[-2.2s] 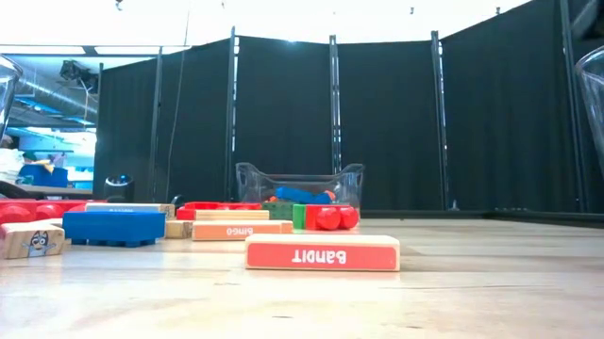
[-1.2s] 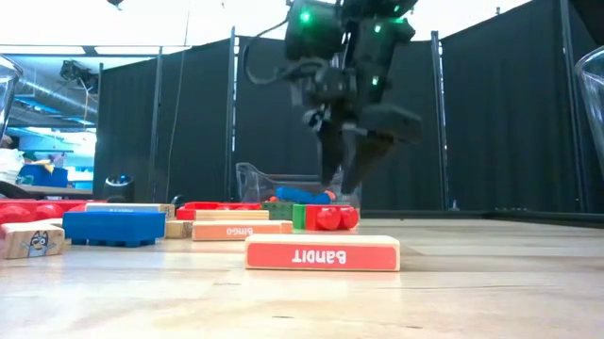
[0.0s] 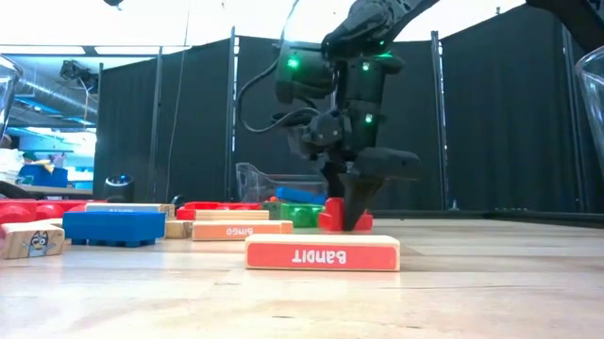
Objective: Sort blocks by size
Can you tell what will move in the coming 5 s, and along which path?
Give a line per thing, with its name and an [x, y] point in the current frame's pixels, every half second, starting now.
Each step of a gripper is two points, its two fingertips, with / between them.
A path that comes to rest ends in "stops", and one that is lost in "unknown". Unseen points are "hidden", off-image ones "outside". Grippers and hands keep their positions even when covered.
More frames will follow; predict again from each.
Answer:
large green block: [304, 216] [304, 216] [304, 216] [304, 216] [304, 216] [303, 215] [301, 215] [336, 178] [436, 1] hidden hidden
robot's right gripper: [350, 225]/[339, 219] [364, 72]/[359, 82] outside outside [411, 53]/[393, 72] [324, 187]/[302, 177] [307, 216]/[289, 210] [319, 198]/[307, 196] outside outside outside

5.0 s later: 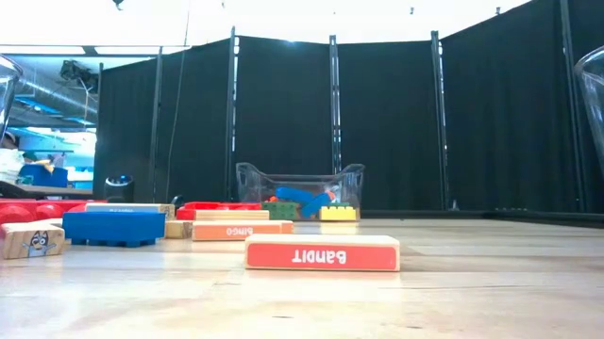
red block: [239, 211] [239, 211] [239, 211] [239, 211] [239, 211] [241, 211] [252, 199] [280, 156] hidden hidden hidden
robot's right gripper: outside outside [283, 113]/[301, 128] [236, 163]/[250, 164] [248, 220]/[258, 214] [236, 210]/[244, 207] [240, 205]/[241, 205] [301, 100]/[301, 101] outside outside outside

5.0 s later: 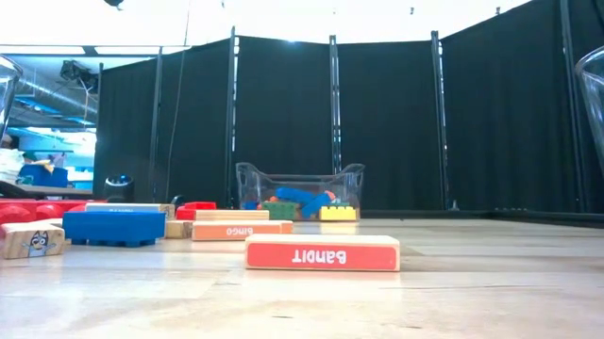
robot's left gripper: outside [158, 7]/[158, 6] [154, 12]/[154, 11] stops
robot's right gripper: outside [197, 113]/[221, 118] [177, 171]/[211, 172] [239, 218]/[268, 214] [189, 166]/[219, 168] [181, 172]/[209, 175] [186, 184]/[209, 187] [181, 186]/[200, 188] [168, 112]/[179, 118] [172, 149]/[178, 146] [186, 185]/[186, 185]

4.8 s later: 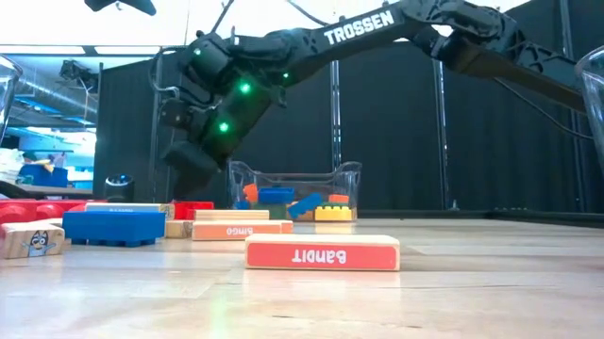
large red block: [192, 212] [208, 213] [305, 217] [318, 218] [318, 218] [318, 218] [325, 217] [342, 216] [359, 215] [415, 145] [485, 40]
robot's right gripper: [177, 183]/[179, 182] [209, 203]/[210, 203] [310, 184]/[310, 184] [347, 89]/[348, 96] [347, 118]/[364, 130] [298, 164]/[321, 174] [306, 170]/[335, 180] [292, 201]/[320, 210] [351, 221]/[372, 220] [367, 194]/[381, 196] outside

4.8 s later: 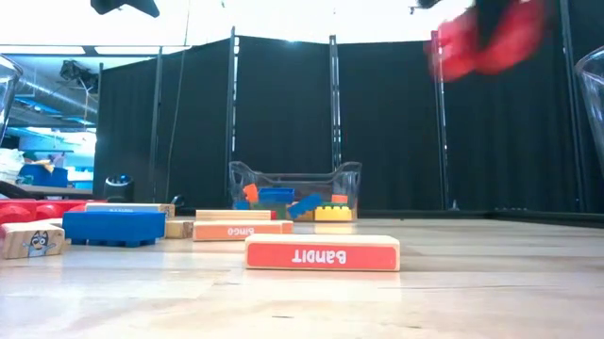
plain wooden block: [232, 220] [232, 220] [232, 220] [232, 220] [232, 220] [232, 220] [240, 222] [247, 223] [255, 225] stops
wooden block with blue label: [130, 212] [130, 212] [130, 212] [130, 212] [130, 212] [130, 212] [138, 212] [145, 213] [153, 213] stops
robot's left gripper: [157, 17]/[157, 16] [165, 19]/[165, 18] [168, 22]/[169, 21] stops
robot's right gripper: [466, 50]/[477, 69] outside outside/[566, 43] [307, 102]/[321, 127] [233, 163]/[245, 170] [227, 173]/[228, 169] [183, 183]/[187, 175] [216, 213]/[216, 204] [233, 210]/[233, 210] [223, 134]/[225, 134] [248, 155]/[256, 155]

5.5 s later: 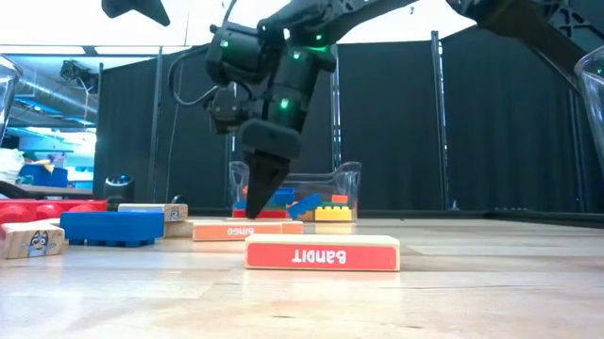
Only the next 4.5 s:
small red brick: [261, 217] [267, 217] [269, 217] [270, 217] [270, 217] [254, 173] [264, 165] [300, 190] [310, 199] [311, 201]
orange Bingo wooden block: [237, 231] [229, 235] [225, 239] stops
robot's right gripper: [252, 209]/[257, 204] [260, 207]/[261, 206] [261, 179]/[261, 179] [263, 165]/[268, 171] [259, 204]/[272, 205] [260, 201]/[266, 200] [267, 144]/[274, 144] [284, 151]/[302, 153] [250, 75]/[256, 110] [222, 157]/[222, 162]

